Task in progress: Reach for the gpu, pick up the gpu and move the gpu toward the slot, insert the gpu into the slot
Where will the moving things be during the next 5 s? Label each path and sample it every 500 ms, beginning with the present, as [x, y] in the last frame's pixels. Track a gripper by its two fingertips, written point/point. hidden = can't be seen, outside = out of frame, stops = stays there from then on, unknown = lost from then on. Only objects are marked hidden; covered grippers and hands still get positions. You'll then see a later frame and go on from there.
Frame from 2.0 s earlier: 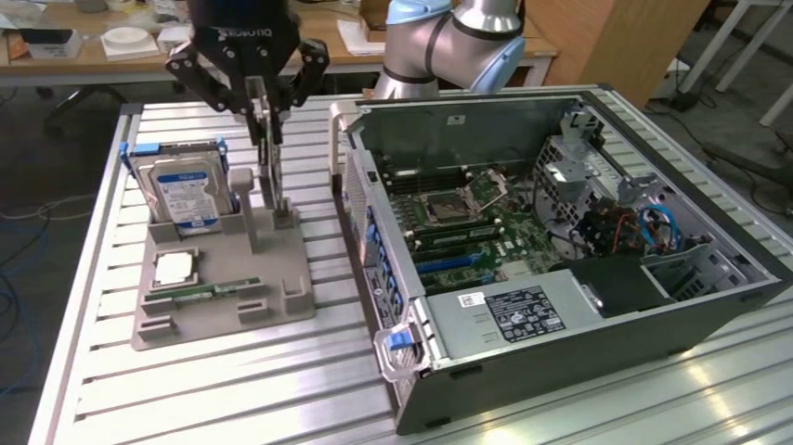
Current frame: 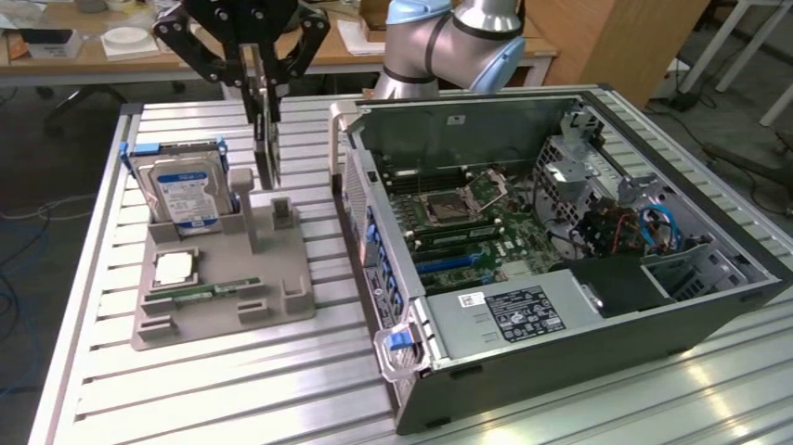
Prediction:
graphics card: [265, 141] [281, 139] [297, 138] [313, 136] [328, 135] [345, 132] [362, 130] [378, 127] [393, 126] [408, 125] [423, 124]
gripper: [273, 122]/[256, 123] [279, 121]/[262, 122] [297, 120]/[281, 121] [317, 118]/[300, 119] [334, 117]/[318, 118] [349, 116]/[334, 117] [365, 115]/[349, 115] [380, 113]/[365, 114] [396, 112]/[381, 113] [411, 111]/[396, 112] [425, 110]/[411, 111]

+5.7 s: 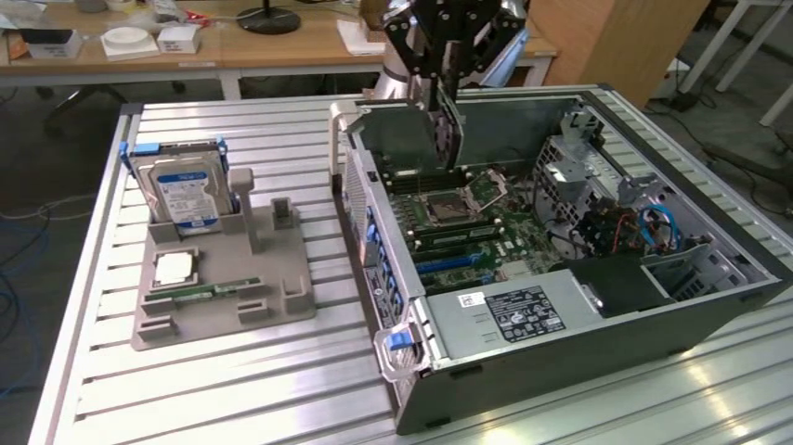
graphics card: [444, 122] [457, 121] [470, 120] [483, 119] [495, 119] [506, 118] [513, 117] [518, 117] [522, 116] [527, 115] [530, 115]
gripper: [445, 109]/[431, 109] [458, 108]/[445, 108] [472, 107]/[458, 108] [485, 106]/[472, 107] [497, 105]/[484, 106] [508, 104]/[495, 105] [518, 103]/[505, 104] [528, 103]/[516, 103] [535, 102]/[523, 103] stops

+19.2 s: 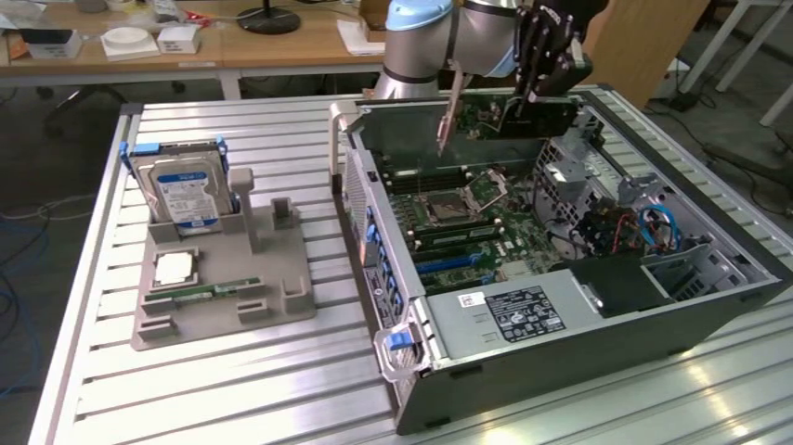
graphics card: [512, 115] [512, 120] [512, 126] [512, 131] [509, 137] [507, 143] [504, 148] [503, 151] [502, 155] [502, 161] [502, 164]
gripper: [518, 109]/[523, 117] [519, 114]/[523, 122] [521, 118]/[526, 126] [519, 124]/[524, 133] [516, 130]/[521, 138] [514, 135]/[519, 143] [512, 140]/[517, 149] [512, 144]/[517, 152] [510, 148]/[515, 157] [510, 153]/[515, 162] [511, 158]/[516, 167]

